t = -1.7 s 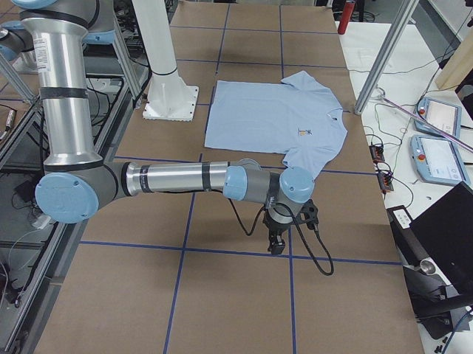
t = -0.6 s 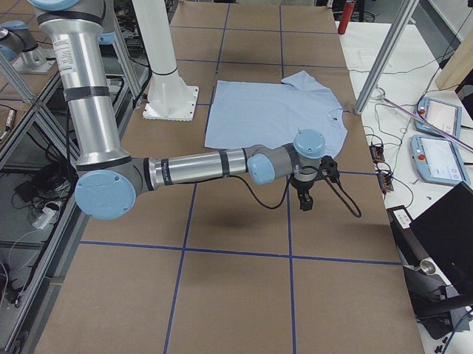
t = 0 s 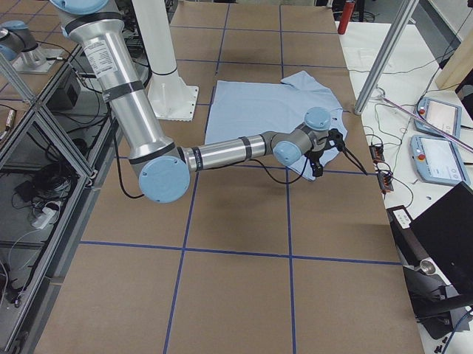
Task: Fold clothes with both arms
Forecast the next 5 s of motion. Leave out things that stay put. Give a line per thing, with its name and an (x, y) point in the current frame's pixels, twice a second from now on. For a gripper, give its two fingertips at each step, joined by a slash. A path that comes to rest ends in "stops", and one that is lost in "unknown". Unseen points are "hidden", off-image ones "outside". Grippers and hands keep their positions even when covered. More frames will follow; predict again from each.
robot's left gripper: outside outside outside outside outside outside outside outside outside outside (301, 9)/(299, 15)
robot's right gripper: (307, 158)/(314, 176) (307, 161)/(315, 178) (310, 166)/(317, 182) (309, 170)/(315, 183) (310, 176)/(313, 183) (314, 172)/(314, 172) (310, 148)/(310, 148) (311, 128)/(311, 128) (315, 128)/(315, 129) (314, 122)/(317, 127) (310, 114)/(314, 126)

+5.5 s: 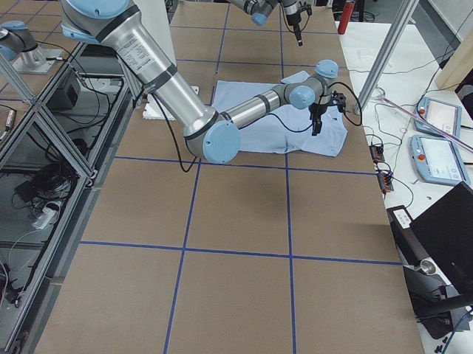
robot's left gripper: (299, 40)/(301, 46) (299, 61)/(302, 67) (300, 67)/(303, 74) (302, 68)/(304, 75) (304, 70)/(305, 75) (304, 72)/(305, 74) (306, 72)/(306, 72) (309, 82)/(309, 82) (304, 98)/(304, 98) (304, 97)/(306, 100) (293, 87)/(296, 94)
robot's right gripper: (311, 121)/(313, 135) (311, 123)/(313, 139) (310, 123)/(312, 139) (310, 124)/(312, 140) (310, 124)/(312, 140) (310, 125)/(312, 141) (309, 125)/(312, 141) (309, 125)/(311, 141) (309, 126)/(311, 142) (308, 126)/(311, 142) (299, 123)/(302, 139)

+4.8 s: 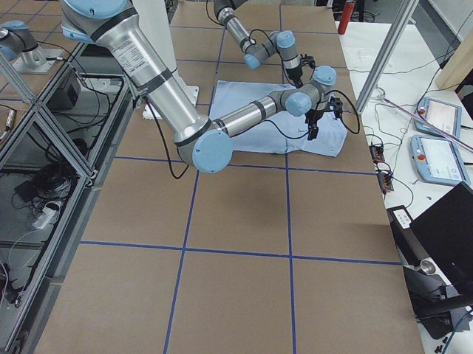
robot's left gripper: (299, 92)/(303, 99) (282, 74)/(283, 81) (266, 58)/(266, 64) (264, 56)/(263, 61) (263, 57)/(263, 62) (263, 57)/(263, 62) (263, 56)/(263, 62) (263, 57)/(263, 62) (245, 68)/(245, 73) (223, 75)/(224, 82) (219, 75)/(221, 83)
robot's right gripper: (306, 124)/(308, 140) (281, 123)/(282, 139) (240, 127)/(239, 142) (217, 133)/(215, 149) (215, 139)/(213, 154) (212, 139)/(210, 153) (209, 140)/(207, 151) (207, 146)/(207, 146) (207, 142)/(207, 143) (207, 140)/(207, 141) (208, 139)/(208, 139)

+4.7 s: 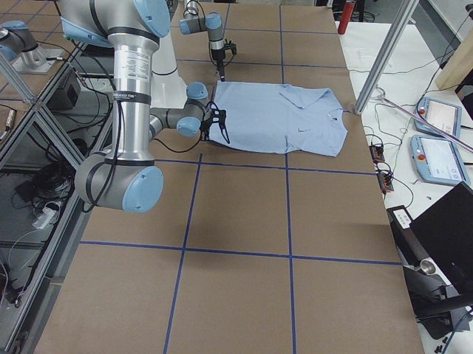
light blue T-shirt: (276, 119) (277, 118) (277, 118) (277, 118) (277, 118) (277, 118) (277, 118) (273, 117) (264, 114) (256, 112) (248, 110)
robot's left gripper: (221, 75)/(223, 82) (218, 76)/(220, 83) (217, 77)/(218, 84) (217, 79)/(218, 85) (217, 80)/(218, 85) (217, 80)/(218, 85) (217, 82)/(218, 85) (219, 83)/(219, 83) (217, 78)/(217, 78) (208, 63)/(208, 63) (196, 55)/(196, 55)
robot's right gripper: (207, 140)/(207, 140) (209, 138)/(208, 139) (209, 137)/(209, 137) (209, 137)/(209, 137) (209, 138)/(209, 138) (209, 138)/(209, 138) (209, 138)/(209, 138) (209, 138)/(209, 138) (207, 135)/(207, 136) (194, 132)/(194, 132) (180, 123)/(180, 124)

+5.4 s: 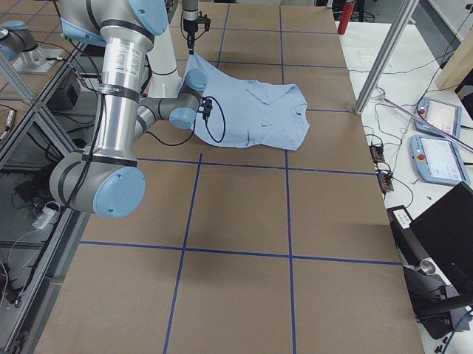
light blue T-shirt: (244, 109) (253, 111) (260, 113) (265, 112) (271, 112) stops
robot's left gripper: (192, 54)/(192, 54) (203, 53)/(203, 53) (232, 53)/(232, 54) (265, 53)/(265, 53) (286, 63)/(287, 64) (292, 71)/(292, 71) (294, 74)/(294, 74) (295, 75)/(295, 75) (295, 75)/(295, 75) (295, 75)/(295, 75) (294, 71)/(296, 77)
robot's right gripper: (178, 120)/(178, 120) (200, 120)/(200, 120) (232, 121)/(232, 121) (266, 121)/(266, 121) (289, 127)/(289, 128) (293, 136)/(292, 136) (294, 134)/(294, 134) (299, 133)/(299, 134) (302, 136)/(302, 137) (301, 138)/(301, 139) (301, 128)/(298, 141)

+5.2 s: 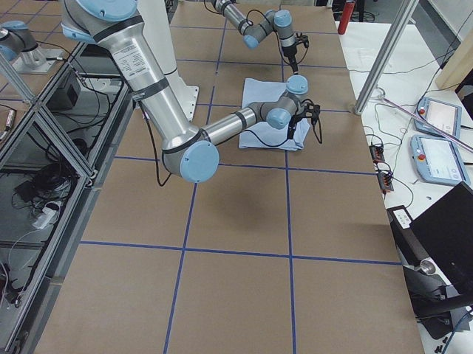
light blue T-shirt: (273, 114) (273, 114) (273, 114) (270, 116) (266, 118) (252, 121) (229, 125) (223, 126) stops
robot's left gripper: (293, 68)/(296, 76) (293, 67)/(296, 74) (293, 66)/(296, 74) (293, 66)/(296, 74) (293, 66)/(296, 74) (292, 65)/(295, 72) (290, 64)/(293, 71) (281, 67)/(283, 73) (250, 79)/(254, 85) (232, 85)/(238, 91) (231, 86)/(237, 92)
robot's right gripper: (294, 123)/(290, 139) (262, 126)/(258, 141) (249, 134)/(245, 149) (245, 141)/(243, 148) (240, 143)/(240, 144) (209, 140)/(209, 140) (177, 134)/(177, 134) (174, 127)/(173, 135) (203, 115)/(200, 131) (218, 109)/(214, 126) (219, 109)/(215, 126)

